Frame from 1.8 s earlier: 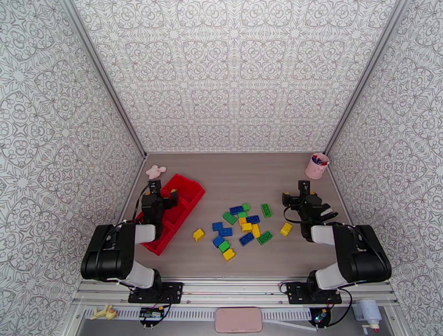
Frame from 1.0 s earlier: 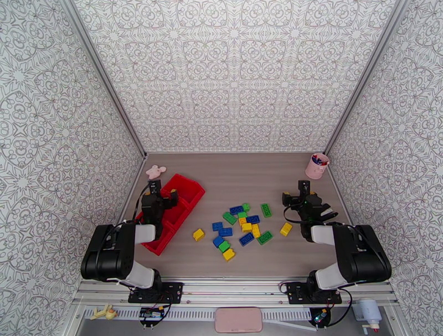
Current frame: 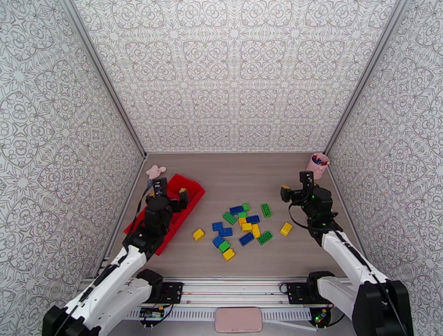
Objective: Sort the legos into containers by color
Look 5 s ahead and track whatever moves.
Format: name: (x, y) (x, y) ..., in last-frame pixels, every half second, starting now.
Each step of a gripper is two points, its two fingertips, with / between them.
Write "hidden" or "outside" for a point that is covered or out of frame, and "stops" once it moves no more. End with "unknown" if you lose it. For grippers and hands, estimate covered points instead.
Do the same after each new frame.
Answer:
red three-compartment tray: (166, 214) (166, 214) (166, 214) (166, 214) (168, 213) (174, 209) (195, 195) (217, 181) (223, 178) (226, 177) (228, 176)
left gripper: (151, 194)/(183, 190) (161, 195)/(181, 202) (163, 199)/(180, 207) (159, 205)/(172, 209) (160, 211)/(168, 214) (165, 213)/(170, 215) (185, 198)/(189, 199) (204, 182)/(209, 182) (208, 186)/(219, 188) (208, 196)/(227, 200) (208, 205)/(235, 211)
right gripper: (284, 187)/(316, 185) (260, 201)/(288, 192) (248, 215)/(272, 203) (245, 215)/(269, 204) (245, 215)/(268, 204) (245, 214)/(268, 204) (247, 211)/(272, 203) (249, 208)/(275, 201) (254, 208)/(279, 203) (260, 210)/(283, 205) (266, 211)/(287, 207)

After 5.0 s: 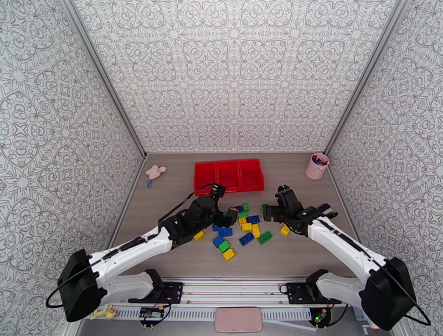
long green lego brick: (266, 210) (266, 210) (266, 211) hidden hidden hidden (249, 179) stops
left gripper: (208, 205)/(235, 211) (221, 209)/(244, 220) (226, 212)/(247, 226) (223, 209)/(244, 223) (221, 204)/(243, 219) (216, 201)/(240, 213) (201, 203)/(227, 207) (181, 221)/(201, 206) (180, 238)/(204, 219) (185, 239)/(208, 224) (192, 238)/(207, 227)
right gripper: (266, 211)/(287, 207) (260, 211)/(281, 209) (260, 211)/(275, 210) (262, 201)/(272, 201) (257, 183)/(267, 182) (251, 171)/(264, 170) (246, 172)/(265, 170) (244, 183)/(265, 180) stops

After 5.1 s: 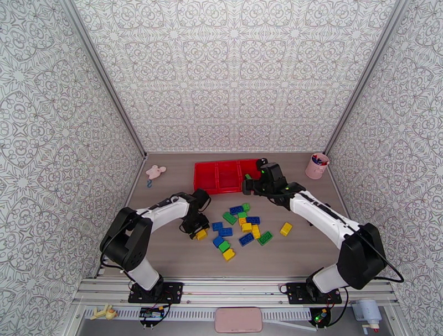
small yellow lego brick: (201, 234) (200, 224) (201, 196) (205, 188) (208, 183) hidden (202, 181) stops
left gripper: (194, 237)/(206, 227) (193, 227)/(206, 218) (195, 200)/(206, 193) (198, 189)/(211, 181) (197, 180)/(214, 174) (194, 188)/(216, 189) (201, 211)/(224, 220) (213, 215)/(232, 229) (215, 214)/(234, 229) (217, 215)/(235, 230) (213, 215)/(232, 228)
right gripper: (245, 185)/(267, 181) (244, 185)/(267, 181) (235, 191)/(258, 185) (236, 190)/(258, 185) (239, 193)/(259, 188) (244, 204)/(260, 200) (248, 217)/(259, 215) (249, 218)/(260, 216) (253, 213)/(266, 212) (252, 215)/(264, 214) (249, 208)/(261, 207)

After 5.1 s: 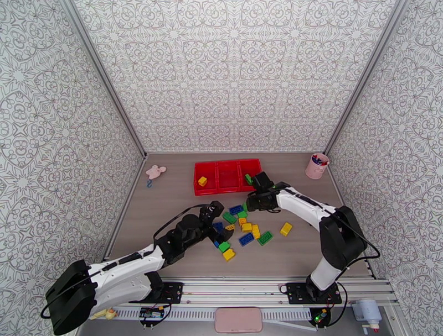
short blue lego brick: (217, 226) (217, 226) hidden hidden (217, 226) (217, 226) (217, 226) hidden hidden hidden (227, 178)
left gripper: (211, 214)/(231, 227) (201, 210)/(224, 220) (195, 212)/(219, 220) (196, 213)/(220, 217) (198, 215)/(219, 215) (209, 217)/(228, 218) (211, 225)/(224, 225) (215, 208)/(227, 208) (219, 191)/(230, 191) (221, 176)/(233, 176) (219, 175)/(235, 175)
right gripper: (248, 205)/(260, 204) (232, 180)/(243, 178) (222, 175)/(234, 172) (225, 179)/(243, 176) (236, 185)/(255, 180) (244, 195)/(264, 192) (250, 200)/(271, 196) (254, 203)/(275, 199) (259, 205)/(280, 201) (263, 207)/(284, 204) (270, 210)/(291, 209)

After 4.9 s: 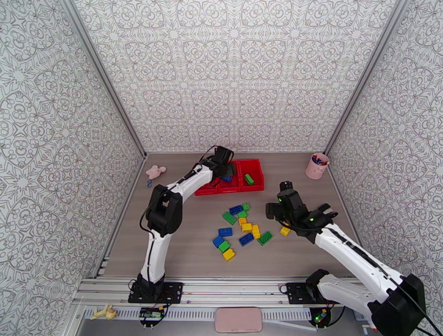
yellow lego brick: (286, 229) (286, 229) (286, 229) hidden hidden hidden hidden (229, 169) (219, 166) (210, 167) (209, 168)
left gripper: (218, 174)/(233, 173) (224, 180)/(244, 183) (234, 202)/(251, 213) (236, 210)/(251, 224) (232, 208)/(248, 223) (228, 206)/(245, 221) (216, 205)/(237, 219) (204, 204)/(228, 216) (193, 207)/(219, 216) (189, 210)/(215, 219) (191, 212)/(216, 220)
right gripper: (268, 209)/(290, 207) (276, 214)/(297, 216) (276, 221)/(295, 227) (276, 220)/(292, 227) (275, 215)/(288, 220) (275, 209)/(284, 213) (256, 196)/(265, 198) (233, 179)/(241, 180) (215, 169)/(223, 169) (207, 169)/(215, 169) (206, 170)/(214, 170)

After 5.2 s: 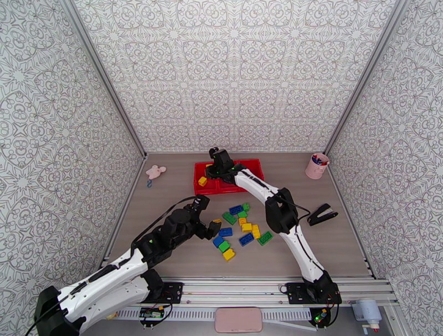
yellow lego brick: (210, 169) (209, 168) (210, 179) stops
small green lego brick: (246, 207) (246, 207) (246, 207) (246, 208) (247, 209) (255, 213) (257, 215) hidden hidden hidden hidden
left gripper: (192, 212)/(217, 221) (191, 214)/(217, 223) (194, 215)/(218, 226) (197, 217)/(219, 229) (199, 219)/(220, 232) (200, 219)/(221, 232) (200, 220)/(221, 233) (199, 221)/(220, 234) (200, 221)/(220, 234) (200, 220)/(221, 233) (201, 218)/(223, 232)
right gripper: (206, 171)/(215, 171) (207, 170)/(218, 169) (215, 177)/(231, 174) (228, 189)/(242, 188) (241, 201)/(253, 203) (252, 209)/(263, 209) (253, 212)/(264, 209) (251, 218)/(261, 212) (253, 215)/(261, 209) (251, 199)/(259, 195) (252, 176)/(260, 174)

